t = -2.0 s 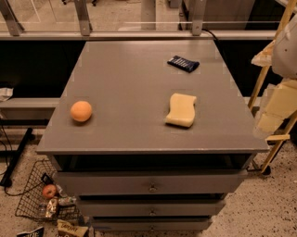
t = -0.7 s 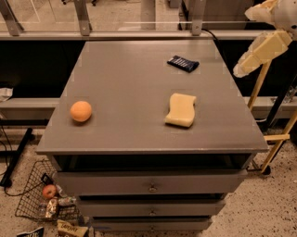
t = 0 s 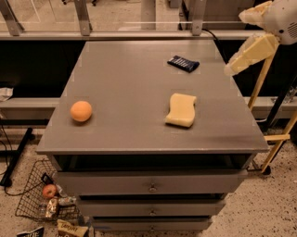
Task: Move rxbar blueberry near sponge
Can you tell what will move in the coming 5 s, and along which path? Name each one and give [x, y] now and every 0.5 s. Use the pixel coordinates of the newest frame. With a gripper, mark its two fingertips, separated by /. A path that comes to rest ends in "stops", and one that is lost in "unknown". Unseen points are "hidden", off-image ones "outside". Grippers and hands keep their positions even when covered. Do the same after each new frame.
robot gripper with yellow fingers: [227, 71]/[241, 16] [205, 65]/[225, 22] [181, 61]/[204, 29] [169, 64]/[194, 39] [168, 65]/[193, 42] [168, 66]/[194, 43] [169, 67]/[195, 46] [176, 67]/[194, 51] [182, 64]/[188, 57] [184, 63]/[188, 58] [184, 62]/[188, 58]

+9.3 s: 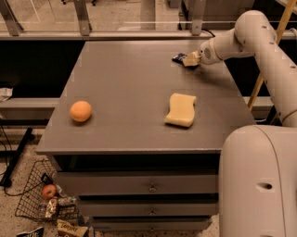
dark blue rxbar blueberry: [186, 61] [186, 55] [186, 50] [186, 52] [186, 71] [185, 86] [184, 91] [184, 94] [184, 98] stops
robot gripper with yellow fingers: [184, 62]/[187, 58] [184, 57]/[188, 52] [185, 52]/[189, 47] [185, 55]/[189, 49] [186, 73]/[189, 67] [186, 88]/[188, 82] [184, 92]/[187, 86] [182, 95]/[186, 84] [183, 102]/[191, 74] [194, 104]/[204, 73] [205, 106]/[217, 72]

